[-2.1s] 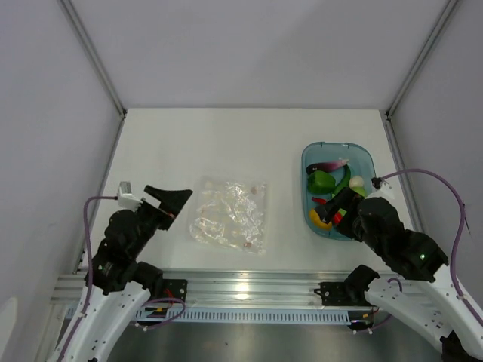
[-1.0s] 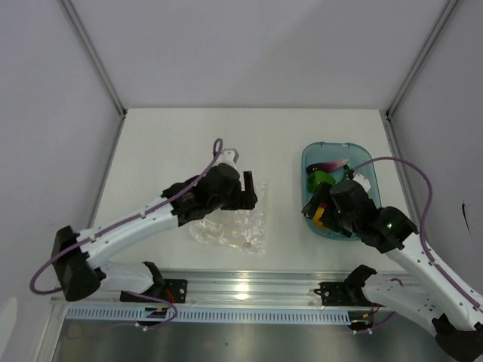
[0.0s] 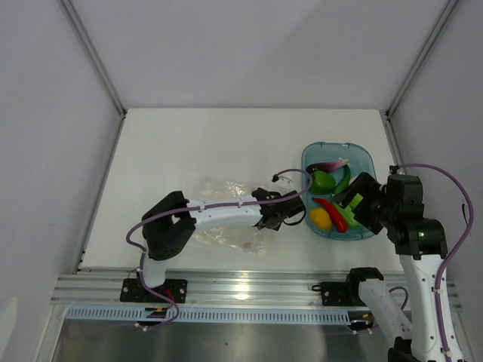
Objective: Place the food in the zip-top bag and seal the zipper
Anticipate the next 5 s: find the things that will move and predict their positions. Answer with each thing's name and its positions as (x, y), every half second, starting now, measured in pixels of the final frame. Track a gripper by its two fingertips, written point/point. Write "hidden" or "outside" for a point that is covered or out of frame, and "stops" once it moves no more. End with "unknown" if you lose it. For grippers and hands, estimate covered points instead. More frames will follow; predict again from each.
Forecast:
clear zip-top bag: (229, 215) (229, 214) (228, 212) (230, 212) (238, 213) (242, 213) (243, 217) (248, 217) (251, 214) (254, 203) (256, 193)
robot's left gripper: (253, 213)/(269, 220) (254, 220)/(266, 225) (256, 225)/(256, 225) (261, 216)/(261, 216) (265, 215)/(265, 215) (262, 214)/(262, 214) (253, 214)/(264, 218) (251, 214)/(263, 219) (256, 216)/(256, 216) (253, 198)/(253, 198) (261, 189)/(261, 189)
robot's right gripper: (333, 198)/(355, 215) (333, 199)/(354, 216) (332, 200)/(353, 217) (314, 211)/(333, 224) (275, 216)/(295, 225) (273, 212)/(273, 212) (265, 208)/(265, 208) (267, 211)/(267, 211) (270, 211)/(270, 211) (292, 210)/(293, 210) (270, 204)/(297, 206)

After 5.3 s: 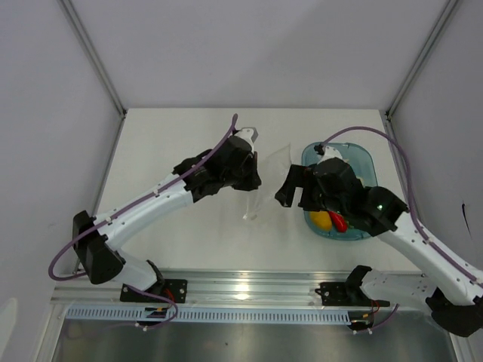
clear zip-top bag: (257, 189) (258, 181) (257, 181) (256, 183) (255, 183) (254, 185) (252, 188) (251, 190) (250, 192) (246, 195) (245, 197)
purple eggplant: hidden (326, 167) (326, 167) (325, 166) (323, 164) (324, 157) (307, 161) (281, 171) (267, 180) (261, 192) (259, 199)
robot's left gripper: (260, 182)/(260, 182) (257, 176)/(257, 176) (256, 180)/(256, 180) (255, 180)/(255, 180) (255, 180)/(255, 180) (250, 182)/(250, 182) (248, 183)/(248, 183) stops
robot's right gripper: (277, 195)/(304, 198) (333, 172)/(355, 187) (325, 167)/(341, 181) (325, 154)/(336, 168) (327, 158)/(332, 165) (333, 145)/(340, 151) (318, 141)/(327, 145) (285, 149)/(296, 152) (271, 155)/(282, 158) (260, 171)/(270, 173) (256, 176)/(267, 177)

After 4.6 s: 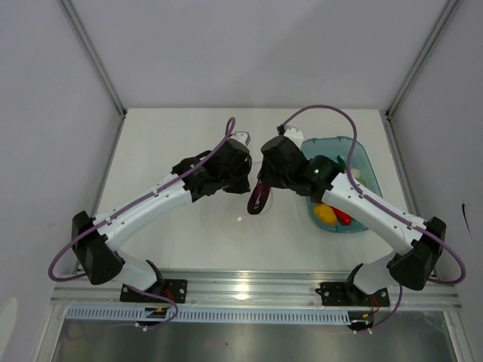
clear zip-top bag: (244, 196) (246, 197) (245, 200) (244, 203) (251, 202) (257, 200) (258, 198) (259, 184) (254, 182) (252, 191) (253, 201)
purple eggplant: (260, 196) (258, 201) (261, 209) (258, 206) (256, 211) (257, 212) (258, 213) (246, 199) (233, 200) (234, 210) (242, 220)
robot's left gripper: (248, 185)/(248, 185) (250, 187)/(250, 187) (255, 187)/(255, 187) (256, 193)/(256, 193) (257, 193)/(257, 193) (258, 192)/(258, 192) (258, 192)/(258, 192) (249, 182)/(249, 182) (253, 191)/(253, 191) (256, 196)/(256, 196) (252, 203)/(252, 203)
robot's right gripper: (260, 176)/(270, 177) (255, 177)/(266, 177) (263, 189)/(273, 191) (261, 187)/(270, 191) (254, 174)/(278, 182) (281, 156)/(305, 165) (272, 197)/(283, 199) (273, 190)/(273, 190) (276, 182)/(276, 182) (272, 189)/(272, 189) (271, 198)/(283, 199)

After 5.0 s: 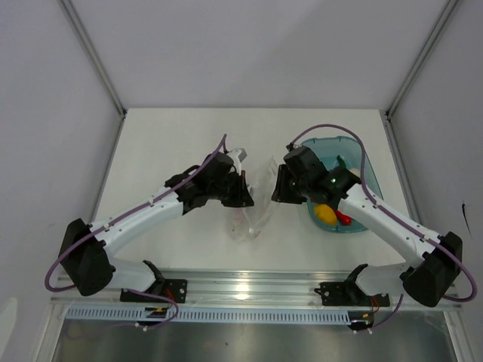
clear zip-top bag: (253, 202) (255, 194) (258, 191) (261, 192) (261, 192) (261, 192) (263, 190) (261, 196) stops
purple eggplant: (241, 221) (251, 209) (257, 205) (258, 205) (258, 205) (258, 205) (257, 207) (255, 213) (254, 215) (252, 216) (248, 215)
green chili pepper: (340, 173) (340, 173) (340, 173) (340, 173) (340, 173) (341, 168) (316, 152) (282, 170) (275, 188) (275, 190) (268, 196)
robot's left gripper: (253, 203)/(253, 203) (256, 187)/(256, 187) (256, 187)/(256, 187) (259, 189)/(259, 189) (259, 190)/(259, 190) (260, 190)/(260, 190) (258, 188)/(258, 188) (261, 192)/(261, 192) (263, 194)/(263, 194) (264, 197)/(264, 197) (265, 197)/(265, 197)
robot's right gripper: (272, 198)/(281, 198) (305, 152)/(333, 161) (332, 149)/(352, 163) (327, 169)/(341, 177) (332, 173)/(346, 181) (339, 170)/(345, 172) (313, 158)/(319, 161) (274, 178)/(277, 182) (270, 195)/(272, 201) (270, 194)/(272, 200) (268, 178)/(280, 188)

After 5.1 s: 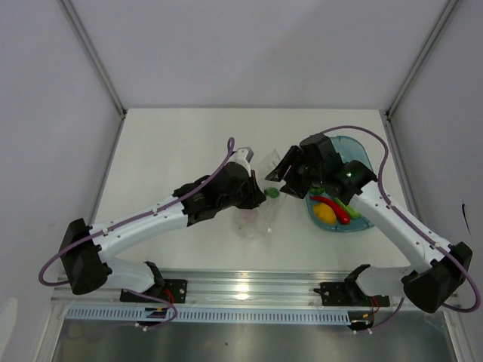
clear zip-top bag: (262, 198) (266, 199) (268, 193) (269, 200) (272, 204) (272, 204) (272, 204) (272, 204) (276, 205) stops
purple eggplant: (248, 215) (248, 213) (261, 213) (259, 218) stops
green chili pepper: (267, 197) (259, 212) (270, 198) (273, 206) (275, 207) (275, 207) (275, 207) (275, 207) (272, 215) stops
light green gourd: (346, 204) (346, 204) (346, 204) (346, 204) (346, 204) (343, 204) (331, 188) (318, 173) (297, 176) (291, 174) (290, 186)
round light green vegetable: hidden hidden (355, 188) (355, 188) (355, 188) hidden hidden (340, 176) hidden hidden (340, 176)
robot's left gripper: (265, 197)/(265, 197) (269, 195)/(269, 195) (265, 186)/(265, 186) (267, 198)/(267, 198) (271, 202)/(271, 202) (272, 202)/(272, 202) (272, 203)/(272, 203) (273, 201)/(273, 201) (280, 203)/(280, 203) (282, 200)/(282, 200) (282, 198)/(282, 198)
robot's right gripper: (268, 178)/(281, 188) (276, 174)/(293, 181) (320, 160)/(347, 172) (345, 190)/(371, 202) (340, 196)/(364, 205) (336, 201)/(350, 204) (340, 187)/(354, 190) (318, 157)/(330, 162) (292, 171)/(299, 180) (291, 162)/(300, 170) (286, 177)/(297, 183)

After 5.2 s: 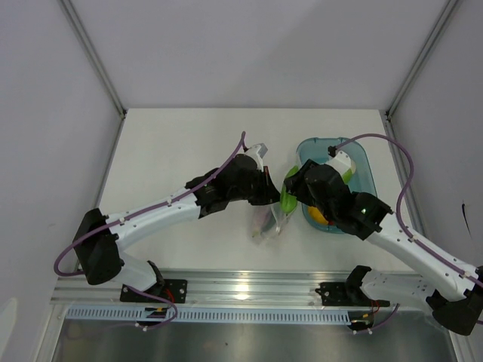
green chili pepper: (271, 216) (270, 216) (272, 211) (279, 209) stops
light green gourd: (289, 190) (283, 211) (270, 213) (273, 218) stops
red chili pepper: (327, 205) (327, 205) (327, 205) (327, 205) (327, 205) (327, 205) (329, 205) (332, 201) (333, 189) (318, 174) (297, 173)
robot's right gripper: (287, 181)/(299, 186) (281, 183)/(306, 195) (323, 155)/(348, 172) (341, 178)/(363, 196) (330, 189)/(352, 205) (329, 204)/(350, 216) (326, 210)/(347, 218) (331, 211)/(336, 213) (336, 195)/(342, 197) (304, 183)/(308, 186) (289, 183)/(292, 186)

